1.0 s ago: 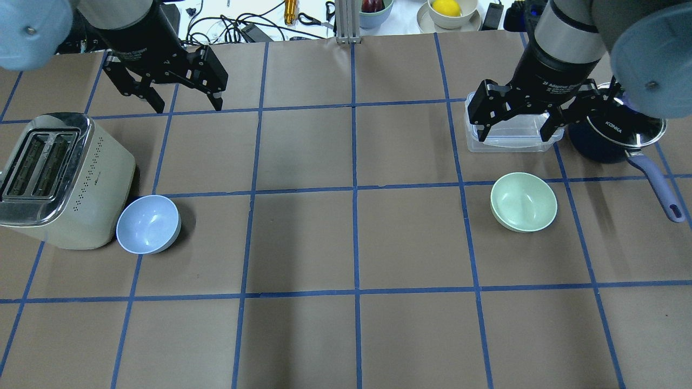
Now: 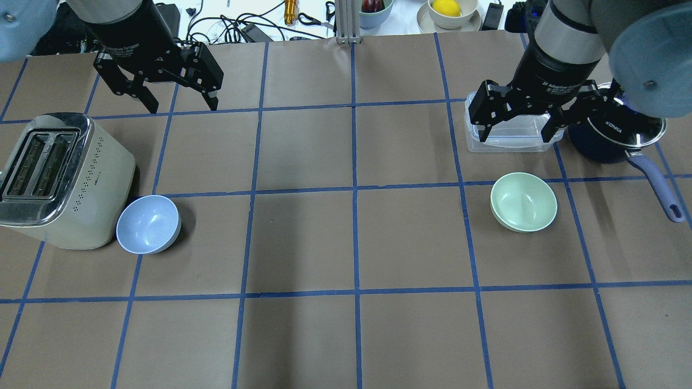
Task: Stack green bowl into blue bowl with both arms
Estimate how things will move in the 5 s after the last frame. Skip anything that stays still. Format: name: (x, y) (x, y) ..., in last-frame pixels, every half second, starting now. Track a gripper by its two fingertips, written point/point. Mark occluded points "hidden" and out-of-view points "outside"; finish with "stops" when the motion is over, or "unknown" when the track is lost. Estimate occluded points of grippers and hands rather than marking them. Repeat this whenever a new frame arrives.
blue bowl: (148, 225) (148, 225) (148, 225) (148, 225) (148, 225) (157, 221) (218, 193) (278, 173) (325, 164) (347, 161) (357, 160)
green bowl: (523, 202) (523, 202) (523, 202) (523, 202) (523, 202) (524, 200) (528, 188) (533, 171) (528, 148) (496, 135) (411, 127)
robot's left gripper: (159, 109)/(213, 106) (160, 116)/(214, 114) (149, 163)/(198, 159) (144, 216)/(187, 213) (161, 236)/(199, 236) (177, 229)/(185, 230) (227, 191)/(229, 191) (321, 162)/(323, 161) (370, 153)/(372, 153) (344, 135)/(361, 134) (227, 97)/(273, 96)
robot's right gripper: (483, 138)/(540, 139) (485, 141)/(542, 142) (497, 141)/(553, 142) (554, 148)/(603, 150) (542, 186)/(583, 188) (536, 202)/(566, 204) (550, 200)/(552, 200) (560, 170)/(562, 170) (543, 145)/(545, 145) (511, 138)/(513, 138) (438, 133)/(440, 133)

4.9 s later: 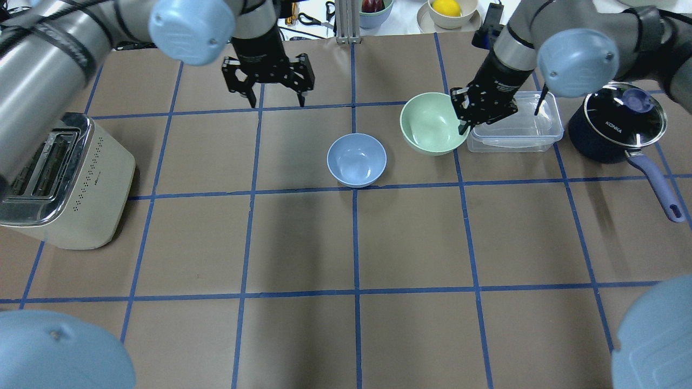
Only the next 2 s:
green bowl: (434, 123) (364, 137) (356, 150) stops
robot's left gripper: (261, 106)/(302, 105) (165, 88)/(216, 90) (133, 89)/(188, 90) (141, 104)/(194, 106) (147, 107)/(199, 108)
robot's right gripper: (463, 132)/(465, 133) (392, 146)/(394, 147) (383, 156)/(385, 156) (382, 134)/(412, 139) (460, 113)/(510, 116)

